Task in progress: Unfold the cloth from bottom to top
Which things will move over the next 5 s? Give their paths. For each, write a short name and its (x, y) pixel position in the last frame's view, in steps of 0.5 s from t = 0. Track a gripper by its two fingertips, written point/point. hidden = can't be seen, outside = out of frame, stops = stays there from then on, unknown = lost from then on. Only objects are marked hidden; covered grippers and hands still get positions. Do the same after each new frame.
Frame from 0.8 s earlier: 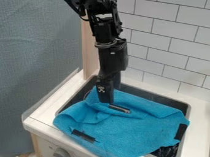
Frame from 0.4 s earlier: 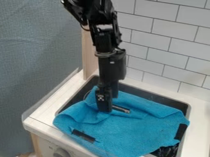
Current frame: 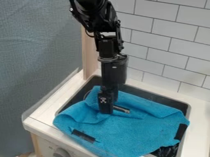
blue cloth: (120, 123) (120, 123) (120, 123) (120, 123) (120, 123) (121, 123) (123, 120) (126, 117) (127, 116) (127, 116) (126, 119)
black robot gripper: (107, 113)/(114, 102) (111, 115)/(117, 105) (114, 116)/(119, 106) (114, 116)/(118, 110) (115, 116)/(116, 113) (120, 106)/(122, 103) (129, 88)/(132, 85) (136, 78)/(138, 75) (137, 76)/(139, 73) (136, 76)/(138, 73) (135, 79)/(139, 72)

